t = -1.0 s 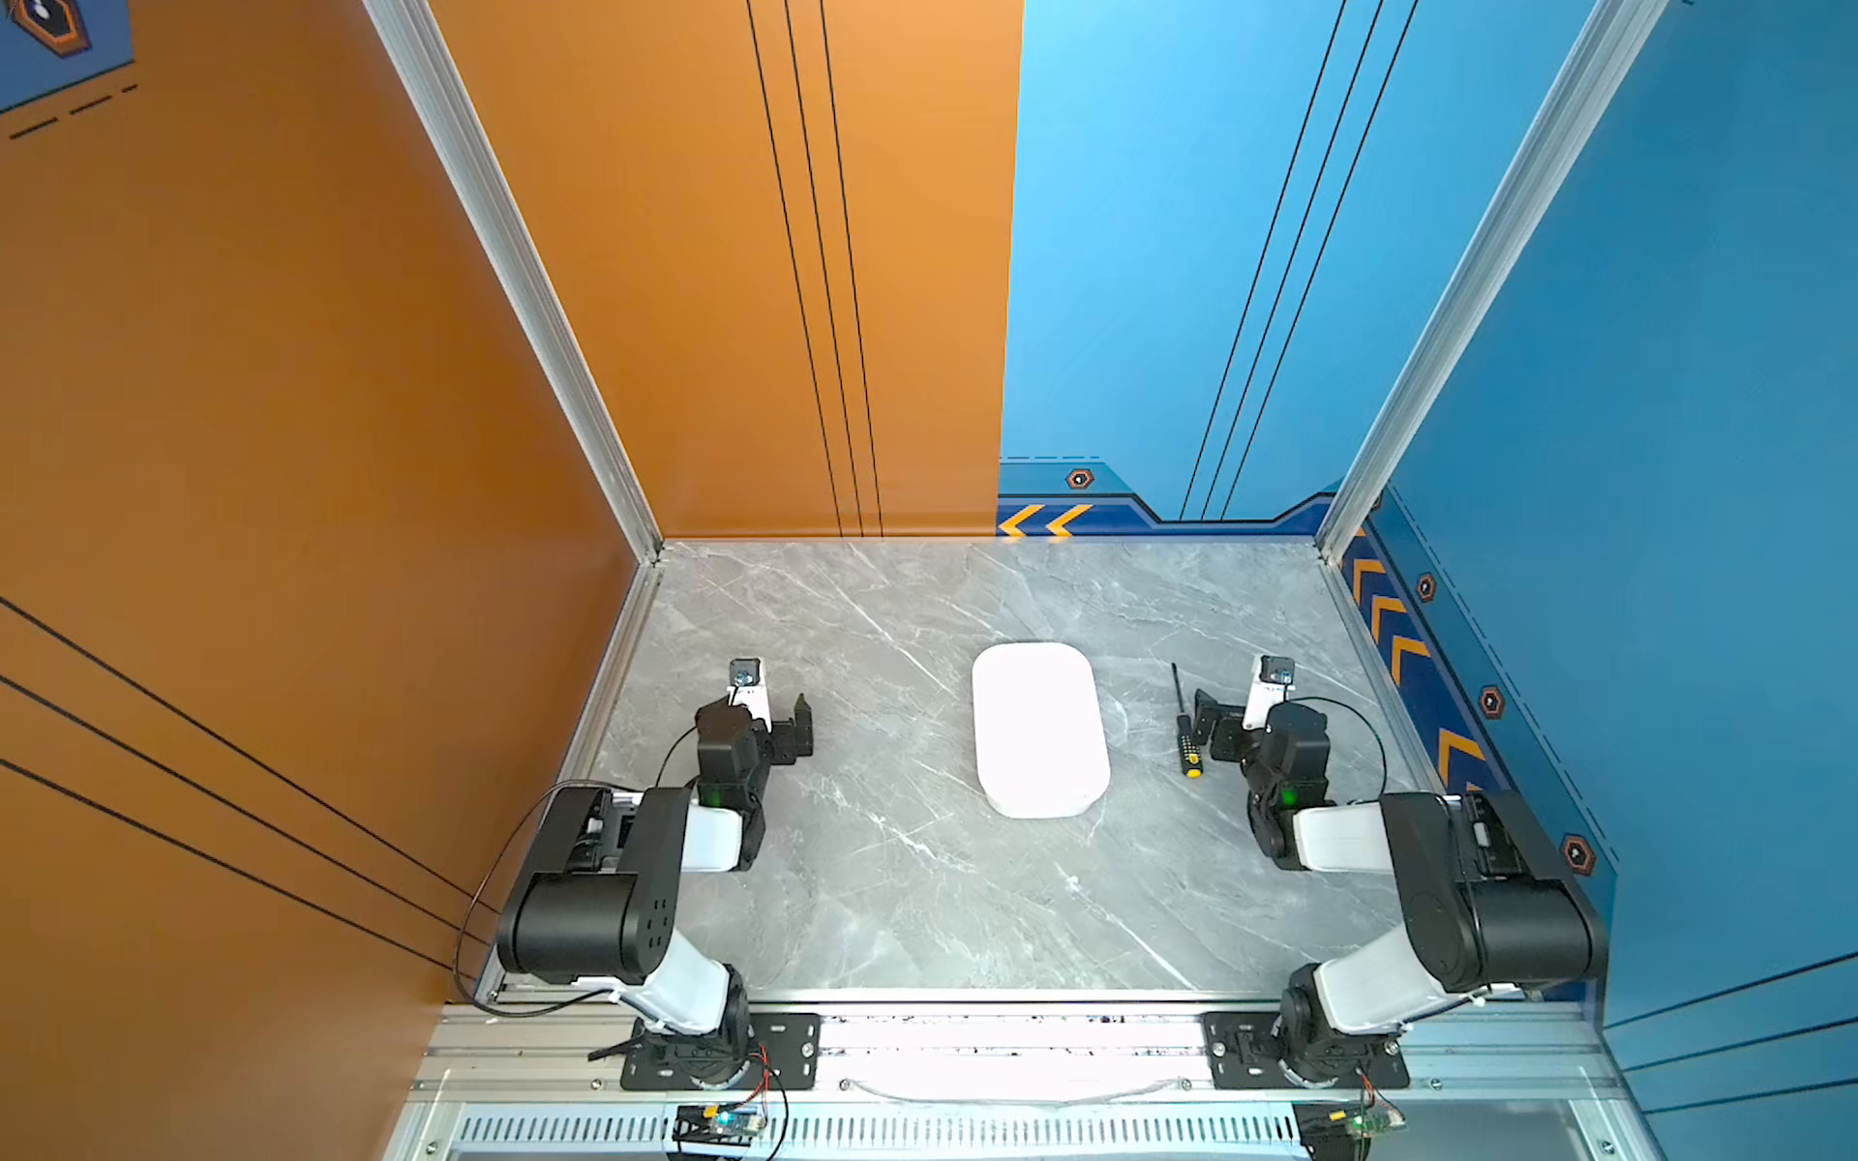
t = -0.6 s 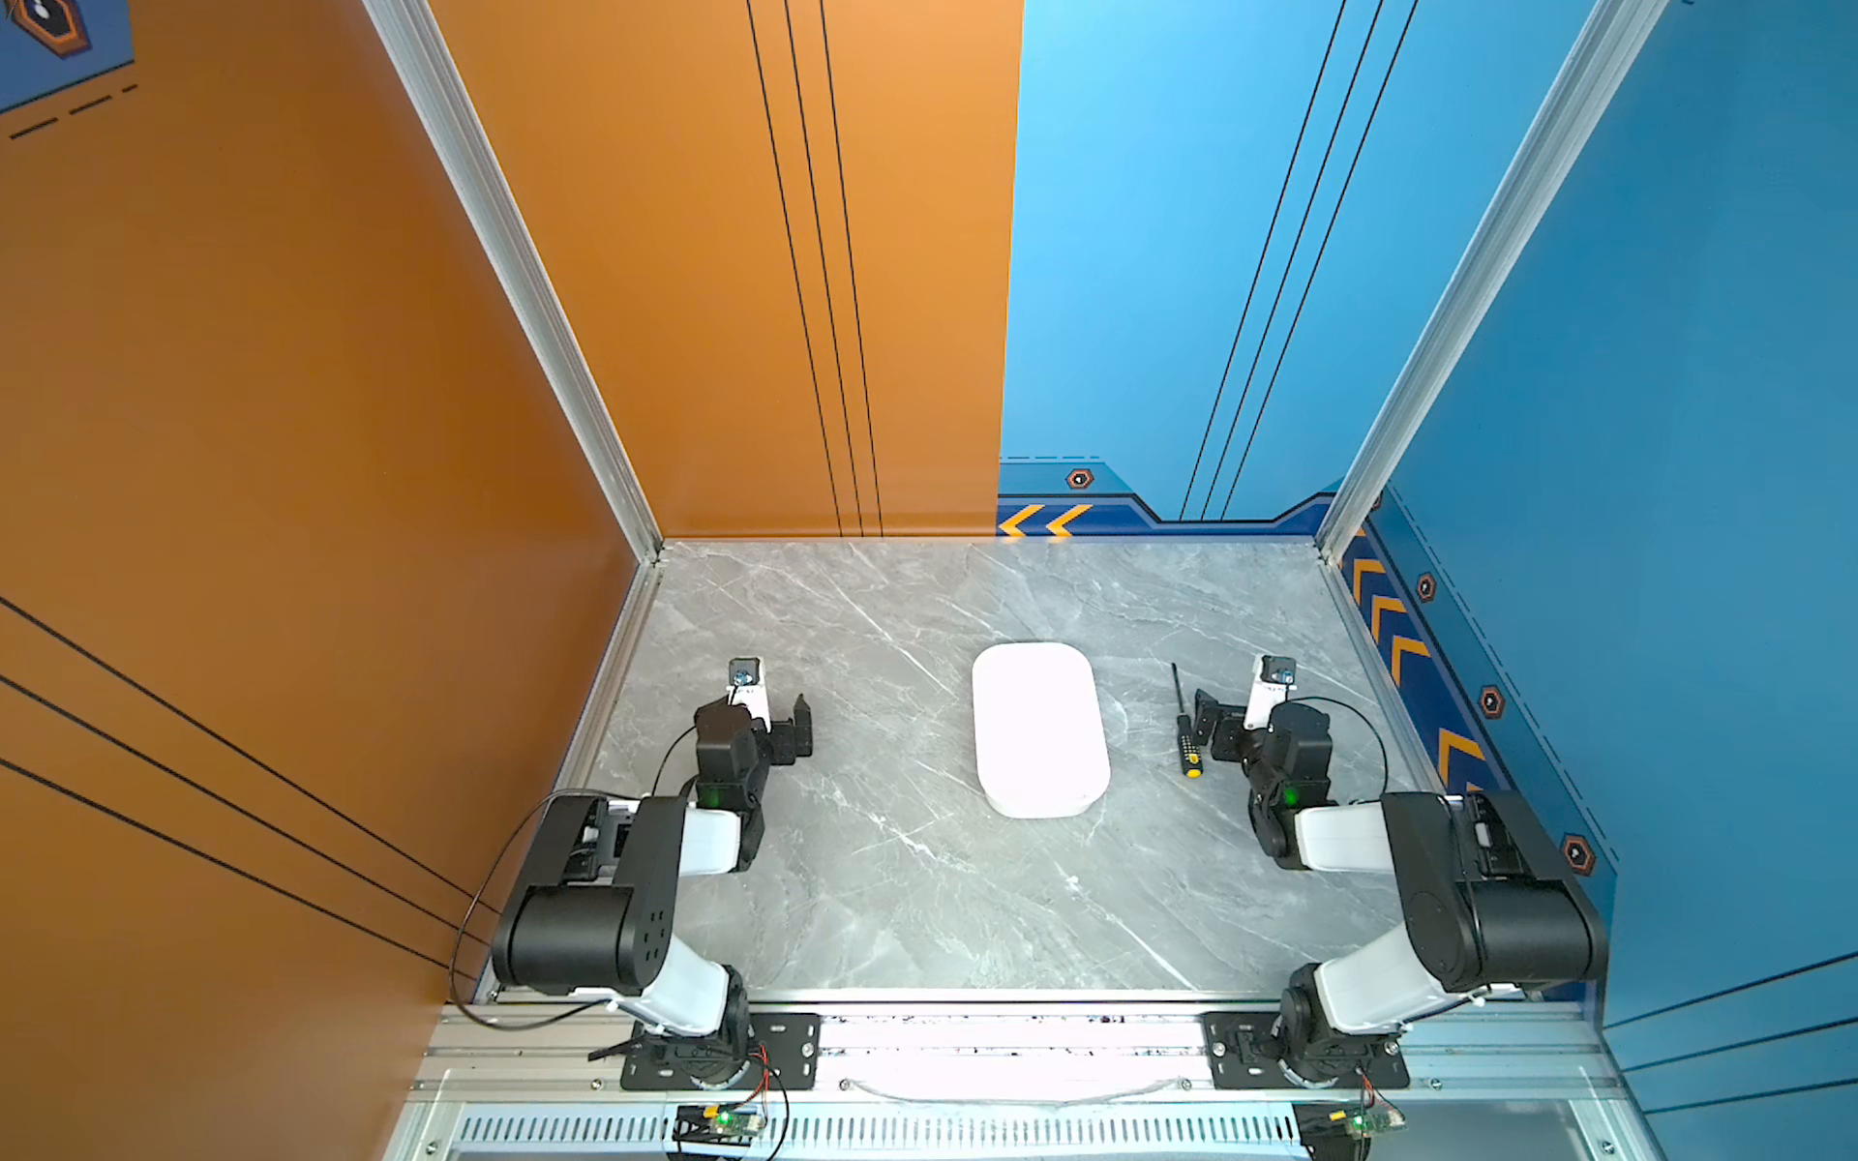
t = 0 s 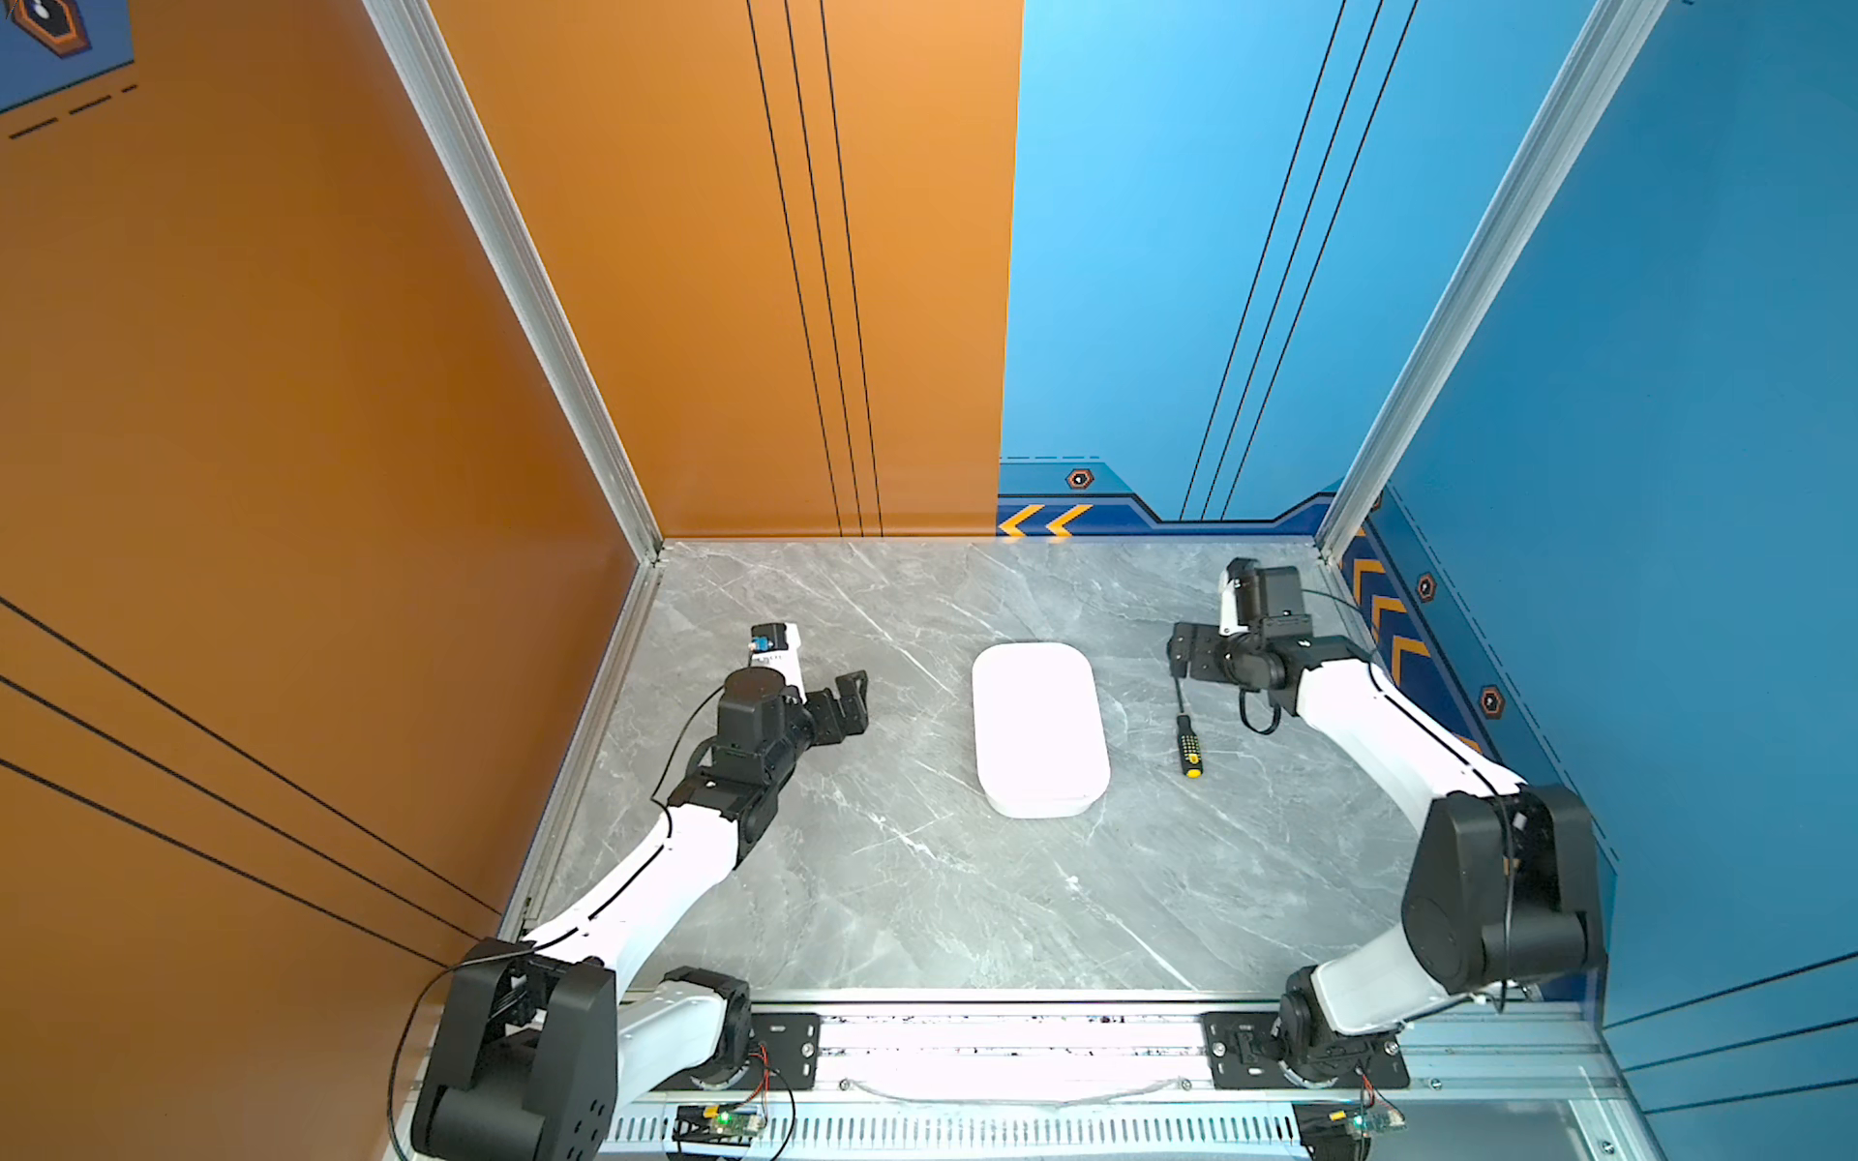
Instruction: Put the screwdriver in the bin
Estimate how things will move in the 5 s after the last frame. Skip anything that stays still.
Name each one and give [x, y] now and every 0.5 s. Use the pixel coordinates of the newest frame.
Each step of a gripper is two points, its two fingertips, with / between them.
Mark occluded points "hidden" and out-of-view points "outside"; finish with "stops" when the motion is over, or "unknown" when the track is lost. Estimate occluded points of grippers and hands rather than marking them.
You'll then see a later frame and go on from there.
black and yellow screwdriver: [1184, 726] [1184, 726] [1184, 726] [1184, 726] [1181, 723] [1172, 691] [1078, 693] [1054, 723] [1044, 731] stops
left gripper: [865, 708]/[862, 673] [912, 729]/[912, 697] [929, 734]/[935, 708] [936, 737]/[947, 713] [938, 737]/[952, 717] [938, 737]/[952, 717] [938, 737]/[952, 717] [935, 737]/[949, 714] stops
right gripper: [1170, 659]/[1176, 630] [1158, 743]/[1202, 743] [1164, 755]/[1205, 755] [1171, 752]/[1202, 752] [1176, 753]/[1196, 753] [1166, 723]/[1187, 723] [1072, 733]/[1093, 730] [1048, 758]/[1071, 758] [1037, 766]/[1060, 766] [1029, 767]/[1054, 767] [1024, 755]/[1055, 755]

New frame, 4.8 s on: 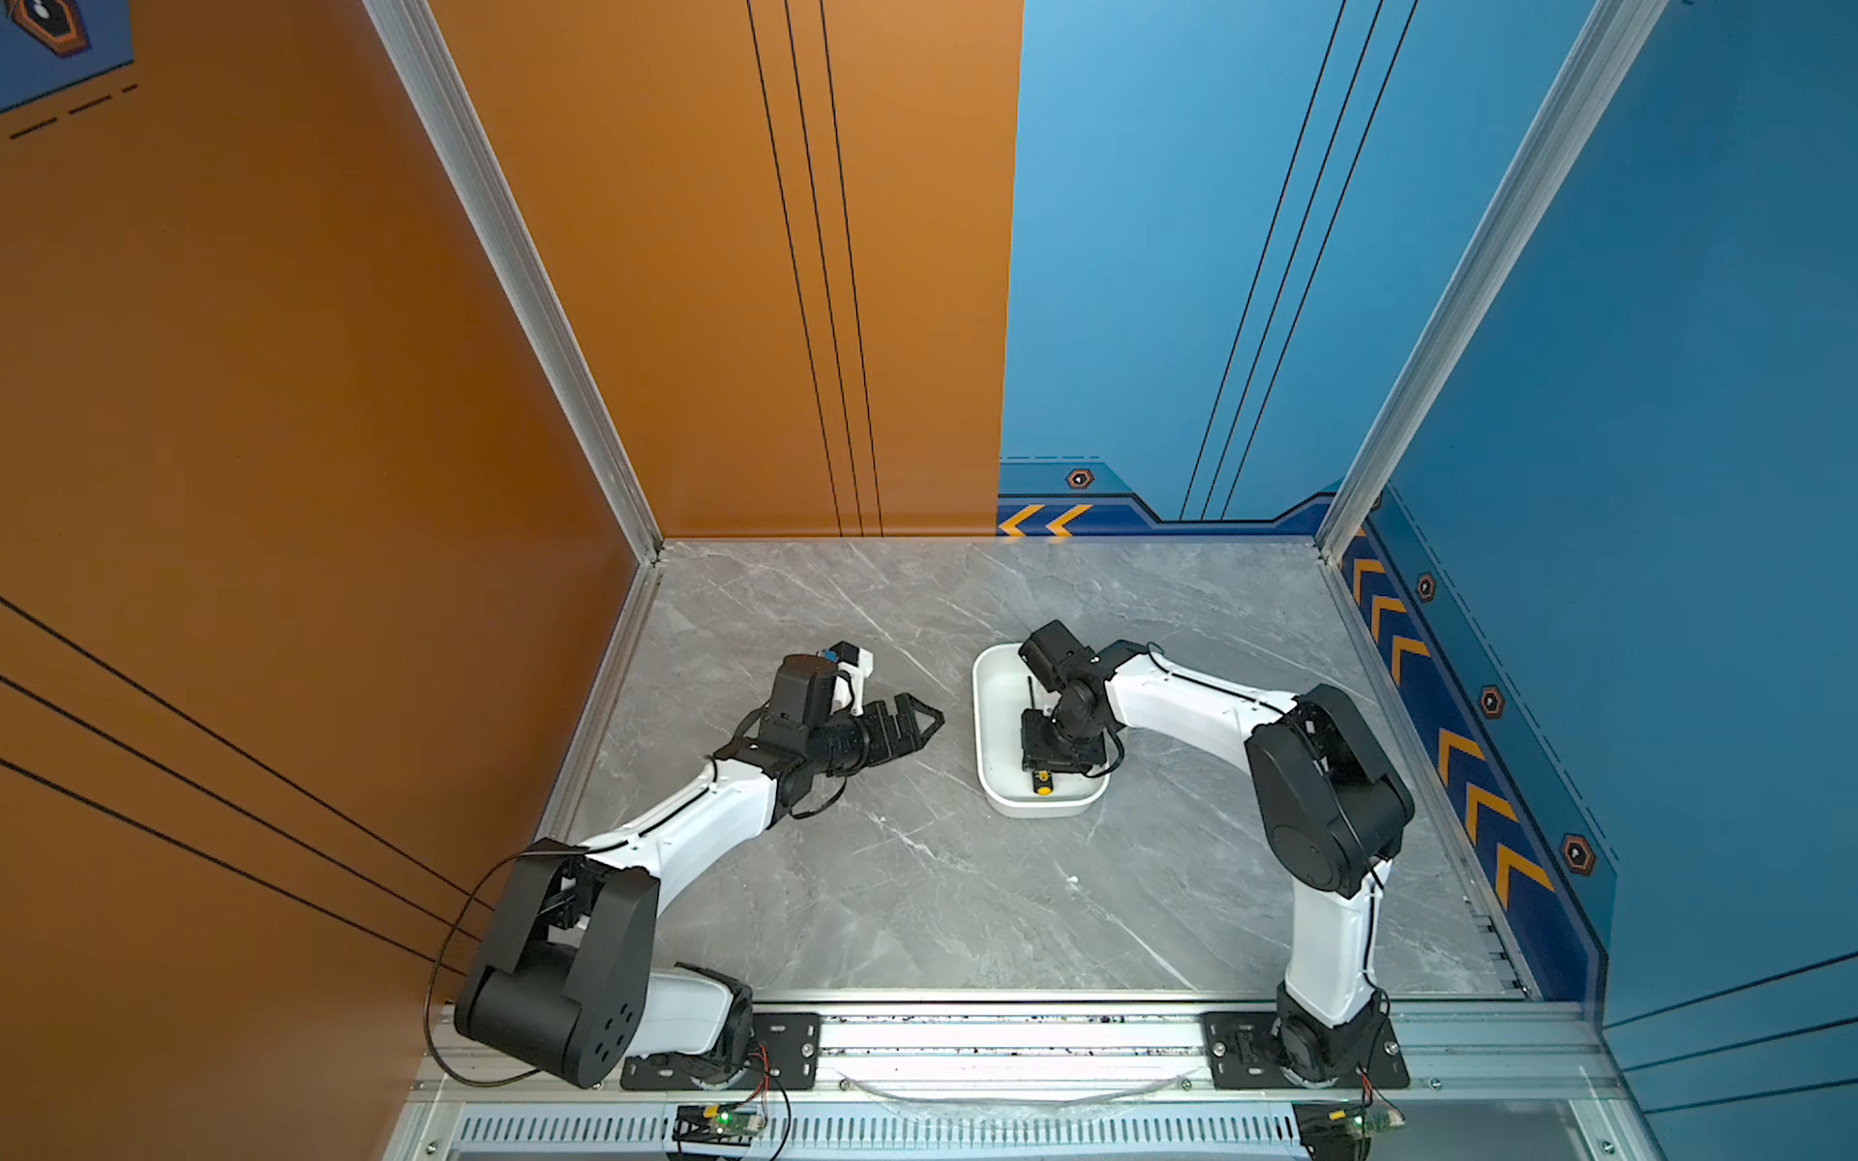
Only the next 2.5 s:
left gripper: [929, 737]/[941, 714] [917, 740]/[929, 714] [828, 723]/[825, 692] [801, 715]/[796, 688] stops
right gripper: [1028, 769]/[1054, 769] [1019, 734]/[1057, 734] [1180, 726]/[1190, 704] [1231, 726]/[1232, 695] [1204, 720]/[1207, 691] [1198, 717]/[1200, 691]

